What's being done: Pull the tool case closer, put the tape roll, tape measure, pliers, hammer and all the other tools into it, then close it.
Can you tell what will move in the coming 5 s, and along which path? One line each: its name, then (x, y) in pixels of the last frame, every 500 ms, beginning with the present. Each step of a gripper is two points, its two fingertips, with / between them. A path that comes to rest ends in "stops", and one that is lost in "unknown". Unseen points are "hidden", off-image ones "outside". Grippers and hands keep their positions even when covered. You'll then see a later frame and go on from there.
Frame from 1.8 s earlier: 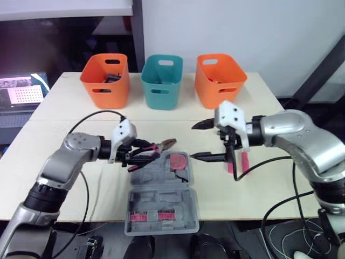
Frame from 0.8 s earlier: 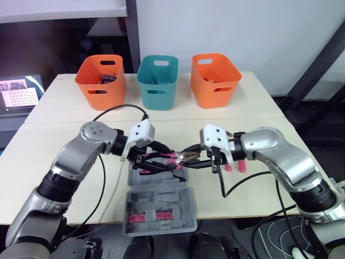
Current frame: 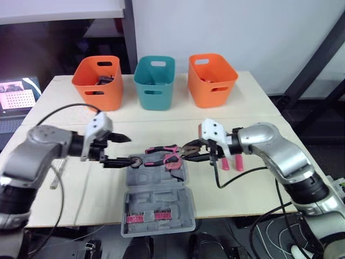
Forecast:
pink and black pliers: (171, 154) (160, 162) (153, 168) (151, 171) (148, 174) (147, 176) stops
pink-handled screwdriver: (237, 152) (237, 152) (237, 152) (235, 152) (233, 151) stops
pink tape measure: (174, 162) (174, 162) (173, 162) (171, 162) (170, 162) stops
left gripper: (132, 140)/(136, 162) (107, 160)/(114, 182) (94, 172)/(103, 194) (98, 171)/(106, 193) (102, 170)/(110, 192) (104, 169)/(112, 191) (105, 168)/(113, 190) (106, 172)/(113, 190) (108, 184)/(110, 190) (116, 189)/(116, 191) (125, 190)/(125, 192)
right gripper: (182, 147)/(183, 158) (170, 156)/(170, 165) (162, 161)/(161, 170) (159, 160)/(158, 172) (155, 158)/(156, 175) (153, 161)/(154, 176) (153, 169)/(154, 177) (161, 175)/(162, 178) (181, 180)/(182, 182) (187, 183)/(187, 184) (181, 183)/(181, 185)

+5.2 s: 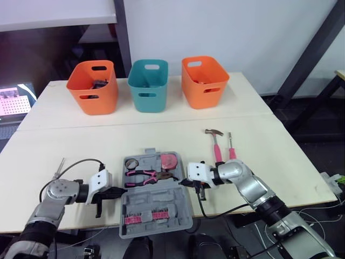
pink and black pliers: (148, 177) (147, 170) (146, 162) (147, 162) (147, 160) (148, 160) (149, 159) (150, 159) (151, 159) (154, 159) (154, 159)
grey tool case: (155, 194) (153, 186) (151, 177) (152, 176) (152, 175) (153, 174) (154, 174) (155, 174) (156, 173) (159, 174) (159, 174)
pink-handled screwdriver: (232, 151) (231, 151) (230, 151) (230, 151) (230, 151) (230, 151) (230, 151) (231, 151) (232, 151) (238, 153) (238, 153)
black tape roll: (132, 163) (132, 157) (132, 151) (131, 150) (131, 149) (131, 148) (133, 148) (134, 147) (136, 147) (139, 147) (139, 147)
pink tape measure: (169, 161) (168, 155) (167, 149) (166, 149) (166, 147) (166, 147) (167, 146) (169, 146) (170, 147) (174, 147) (173, 147)
left gripper: (127, 190)/(127, 192) (127, 181)/(126, 182) (126, 172)/(126, 173) (127, 171)/(126, 172) (127, 170)/(126, 172) (128, 170)/(127, 172) (127, 168)/(127, 170) (110, 160)/(113, 166) (78, 164)/(90, 179) (55, 175)/(75, 186) (27, 178)/(53, 178)
right gripper: (178, 183)/(179, 185) (176, 176)/(177, 178) (174, 169)/(175, 170) (174, 167)/(174, 169) (174, 166)/(174, 167) (174, 165)/(175, 167) (179, 165)/(179, 167) (196, 165)/(194, 172) (218, 156)/(210, 174) (206, 150)/(199, 171) (189, 139)/(185, 163)

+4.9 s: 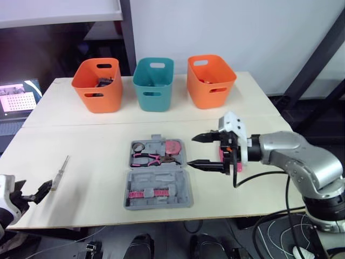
clear tester screwdriver: (60, 173) (63, 171) (60, 173) (59, 174) (60, 174) (61, 174) (63, 175) (66, 178) (65, 179) (67, 178) (69, 173)
left gripper: (26, 180)/(52, 180) (30, 172)/(54, 169) (48, 170)/(62, 169) (59, 170)/(68, 170) (59, 171)/(73, 171) (58, 173)/(79, 173) (60, 170)/(80, 169) (68, 172)/(72, 172) (59, 177)/(75, 175) (65, 177)/(72, 175) (72, 172)/(76, 185)
right gripper: (191, 139)/(187, 163) (182, 138)/(178, 163) (186, 136)/(181, 160) (188, 135)/(182, 158) (189, 134)/(183, 158) (189, 134)/(183, 158) (189, 135)/(183, 159) stops

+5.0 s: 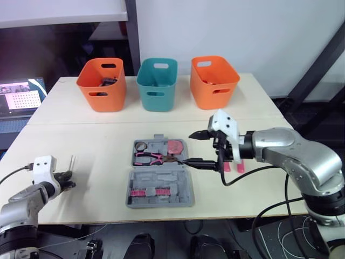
clear tester screwdriver: (69, 173) (105, 153) (131, 148) (141, 162) (145, 169) (146, 171) (147, 171) (149, 171) (153, 173) stops
left gripper: (72, 172)/(76, 185) (108, 153)/(109, 159) (133, 147)/(133, 150) (142, 163)/(144, 164) (144, 170)/(147, 171) (143, 172)/(146, 173) (146, 172)/(149, 174) (149, 173)/(151, 174) (150, 172)/(152, 174) (148, 170)/(151, 173) (153, 169)/(154, 172)
right gripper: (188, 137)/(182, 161) (195, 141)/(186, 165) (200, 146)/(190, 170) (204, 153)/(192, 177) (203, 157)/(192, 181) (201, 158)/(190, 182) (199, 160)/(189, 185) (197, 162)/(187, 187) (196, 160)/(187, 186) (194, 161)/(185, 188) (193, 161)/(186, 188)

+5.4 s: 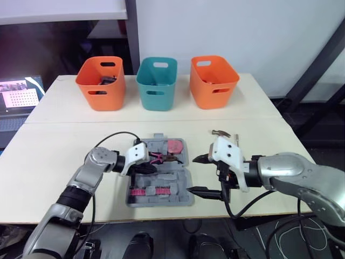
pink-handled hammer: (223, 150) (223, 150) (223, 150) (223, 150) (223, 150) (223, 150) (222, 149) (222, 149) (219, 151) (214, 158) (211, 166)
left gripper: (157, 168)/(156, 171) (156, 171)/(155, 173) (121, 162)/(127, 172) (82, 153)/(96, 169) (73, 148)/(87, 162) (133, 143)/(136, 164) (152, 140)/(153, 163) (142, 148)/(149, 170) (135, 154)/(145, 175) (137, 154)/(147, 175) (139, 154)/(149, 175)
right gripper: (192, 161)/(186, 189) (194, 161)/(187, 189) (227, 163)/(215, 184) (263, 166)/(246, 180) (277, 167)/(259, 181) (274, 174)/(253, 184) (267, 156)/(244, 164) (246, 144)/(227, 149) (228, 141)/(213, 143) (219, 148)/(208, 150) (215, 155)/(203, 156)

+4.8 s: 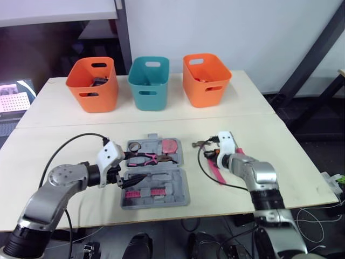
pink-handled hammer: (210, 161) (212, 173) (210, 172) (210, 172) (203, 170) (209, 158) (215, 158) (213, 159) stops
pink-handled screwdriver: (239, 149) (239, 149) (237, 149) (237, 149) (231, 149) (236, 149) hidden hidden (236, 148) stops
left gripper: (138, 154)/(148, 175) (140, 154)/(150, 174) (139, 155)/(150, 175) (128, 159)/(140, 180) (126, 156)/(138, 178) (135, 154)/(144, 175) (142, 153)/(152, 172) (140, 152)/(149, 172) (138, 151)/(145, 173) (135, 152)/(142, 175) (131, 155)/(138, 178)
right gripper: (213, 152)/(204, 154) (217, 159)/(202, 160) (233, 158)/(220, 169) (214, 155)/(200, 159) (205, 158)/(201, 159) (215, 147)/(211, 148) (219, 161)/(216, 165) (219, 162)/(212, 165) (220, 163)/(208, 166) (220, 162)/(208, 165) (220, 160)/(211, 164)

